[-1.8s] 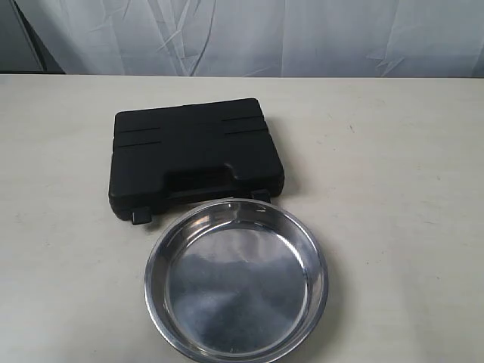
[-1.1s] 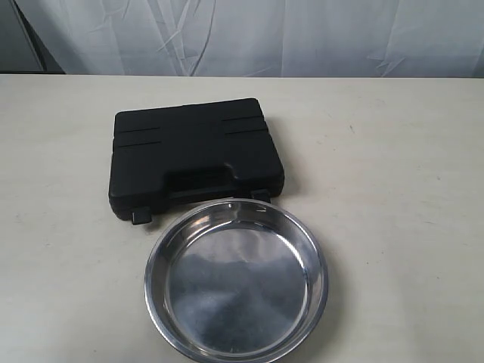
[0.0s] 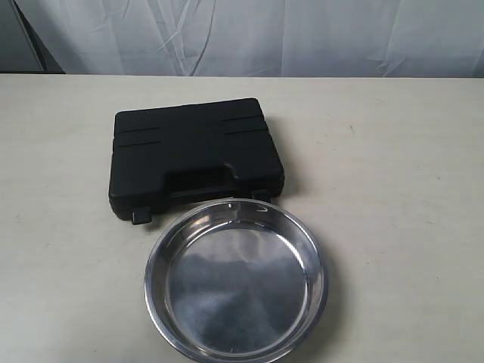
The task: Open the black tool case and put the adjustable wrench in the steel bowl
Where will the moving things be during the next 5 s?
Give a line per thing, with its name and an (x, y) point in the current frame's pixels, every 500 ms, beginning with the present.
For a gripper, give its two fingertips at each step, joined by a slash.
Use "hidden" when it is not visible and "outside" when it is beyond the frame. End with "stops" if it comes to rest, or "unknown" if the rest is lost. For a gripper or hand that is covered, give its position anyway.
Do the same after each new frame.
black tool case: (196, 158) (196, 158) (196, 158) (196, 158) (196, 158) (197, 157) (204, 155) (208, 154) (209, 154) (211, 153) (212, 150)
round steel bowl: (236, 281) (236, 281) (236, 281) (237, 281) (238, 282) (238, 283) (237, 287) stops
robot's right gripper: outside (187, 183)/(196, 168) (183, 208)/(191, 188) (184, 190)/(191, 170) (195, 208)/(201, 189) (192, 206)/(197, 191) (190, 197)/(194, 186) (190, 197)/(194, 186) (190, 196)/(193, 186) (194, 198)/(198, 186) (193, 191)/(196, 181)

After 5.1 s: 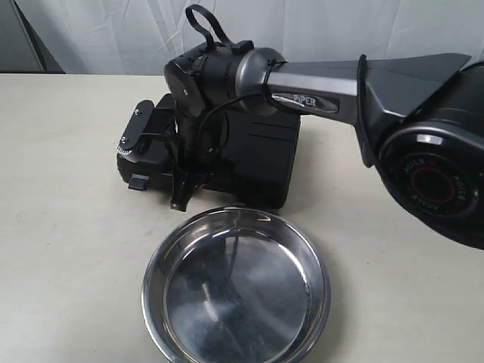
black tool case: (212, 150) (212, 159) (234, 149) (256, 139) (278, 129) (288, 128) (298, 126) (316, 125) (334, 136) (340, 143) (340, 143)
round steel bowl: (236, 290) (231, 298) stops
adjustable wrench with black handle: hidden hidden hidden hidden (272, 145) (275, 152) (278, 158) (286, 158) (290, 157) stops
robot's right gripper: (192, 187)/(195, 177) (184, 203)/(188, 193) (185, 199)/(189, 189) (206, 82)/(210, 72) (273, 43)/(279, 36) (287, 43)/(295, 37) (300, 31)/(307, 26) (354, 21)/(363, 15) (366, 18)/(393, 0) (272, 83)/(272, 83) (333, 122)/(333, 122)

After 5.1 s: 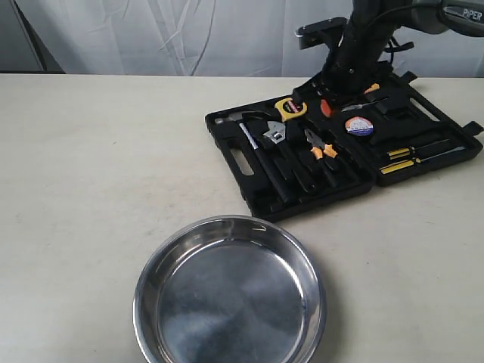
black tool case: (340, 143) (340, 143) (340, 143) (327, 144) stops
adjustable wrench with black handle: (290, 157) (290, 157) (290, 157) (287, 160) (283, 138) (265, 212) (251, 263) (240, 304) stops
robot's right gripper: (324, 116)/(324, 116) (272, 145)/(296, 137) (277, 158)/(289, 154) (272, 153)/(283, 148) (270, 129)/(282, 125) (239, 195)/(253, 186) (218, 291)/(231, 278) (214, 294)/(235, 274) (215, 227)/(216, 227) (274, 204)/(274, 204) (288, 223)/(288, 223)

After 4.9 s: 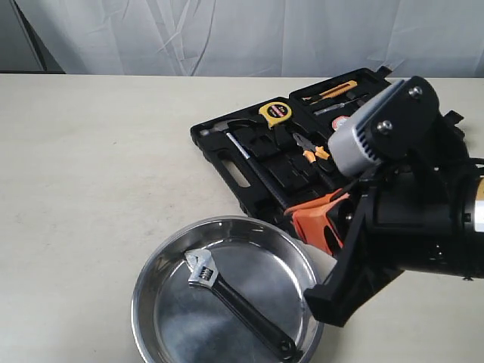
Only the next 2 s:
robot's right gripper: (287, 223)/(287, 223) (382, 176)/(382, 176) outside outside outside

